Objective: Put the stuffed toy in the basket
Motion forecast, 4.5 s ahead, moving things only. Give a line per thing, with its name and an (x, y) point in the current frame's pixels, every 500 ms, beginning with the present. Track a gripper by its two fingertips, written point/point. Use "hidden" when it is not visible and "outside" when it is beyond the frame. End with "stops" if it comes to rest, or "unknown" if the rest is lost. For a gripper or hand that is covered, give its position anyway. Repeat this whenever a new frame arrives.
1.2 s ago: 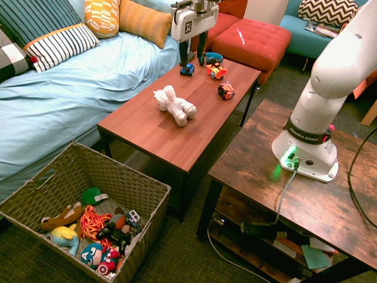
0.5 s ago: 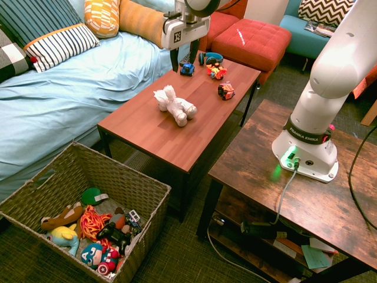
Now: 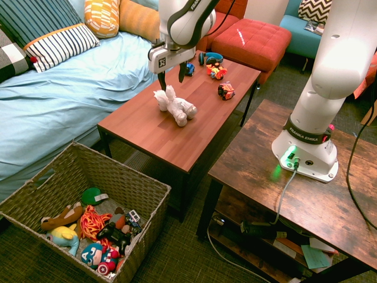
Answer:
white plush unicorn: (176, 106) (176, 106) (176, 106) (173, 104) (157, 110) (129, 131) (101, 152) (101, 167) (100, 181) (100, 195)
robot gripper: (164, 91)/(181, 83) (165, 103)/(181, 94) (167, 111)/(181, 101) (166, 110)/(176, 102) (152, 115)/(159, 109) (124, 136)/(132, 130) (97, 157)/(105, 151) (95, 172)/(103, 166) (93, 187)/(101, 181) (91, 201)/(99, 195)

